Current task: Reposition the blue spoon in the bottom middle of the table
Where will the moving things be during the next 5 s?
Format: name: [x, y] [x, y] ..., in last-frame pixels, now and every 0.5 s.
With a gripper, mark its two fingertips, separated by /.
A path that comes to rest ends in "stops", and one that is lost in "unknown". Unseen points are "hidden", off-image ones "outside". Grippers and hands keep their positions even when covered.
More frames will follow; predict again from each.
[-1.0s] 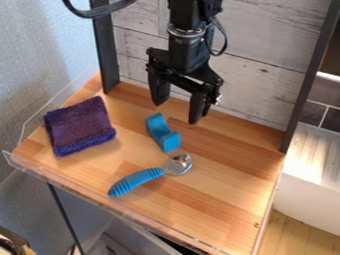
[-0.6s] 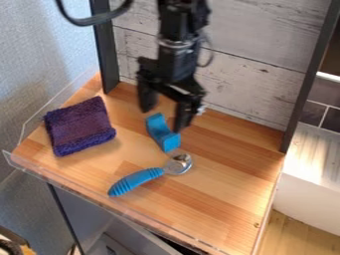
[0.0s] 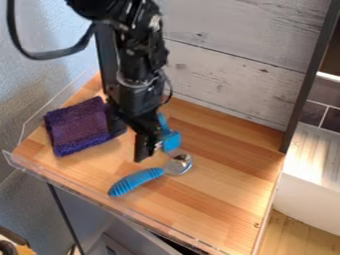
blue-handled metal spoon: [150, 175] [150, 174] [150, 173] [149, 172] [155, 169] [164, 168] [175, 178] [182, 185] [165, 168] [154, 152] [148, 138]
black robot gripper: [115, 135]/[139, 161] [112, 165]/[133, 187] [117, 172]/[134, 190] [122, 180]/[134, 192] [130, 177]/[142, 189] [139, 177]/[155, 187] [157, 192]/[180, 199] [167, 203]/[192, 206] [151, 186]/[175, 186] [142, 170]/[164, 169] [137, 156]/[158, 154]

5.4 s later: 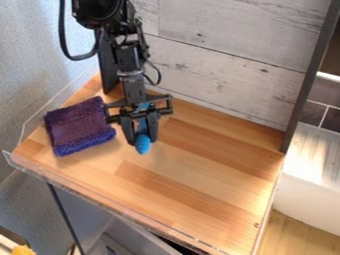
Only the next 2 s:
blue-handled metal spoon: [142, 127] [147, 141] [150, 156] [149, 163] [149, 163]
blue arch block: [139, 96] hidden hidden hidden [136, 78]
black robot gripper: [132, 144]/[153, 142] [136, 158]/[158, 156] [135, 172]/[160, 170] [131, 167]/[164, 167] [130, 149]/[169, 152]

